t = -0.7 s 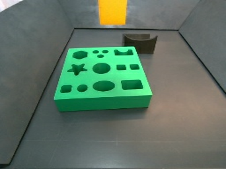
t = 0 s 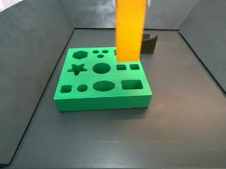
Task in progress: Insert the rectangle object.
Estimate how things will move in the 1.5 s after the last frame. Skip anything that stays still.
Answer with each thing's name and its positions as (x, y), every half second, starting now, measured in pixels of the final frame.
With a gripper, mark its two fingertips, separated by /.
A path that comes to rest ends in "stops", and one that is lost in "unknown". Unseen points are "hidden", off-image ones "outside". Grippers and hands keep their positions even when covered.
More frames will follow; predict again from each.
orange rectangular block: (130, 24) (141, 49) (137, 52) (134, 54)
robot gripper: (114, 8)/(149, 7) (127, 43)/(159, 41) (123, 46)/(154, 44) (120, 48)/(150, 47)

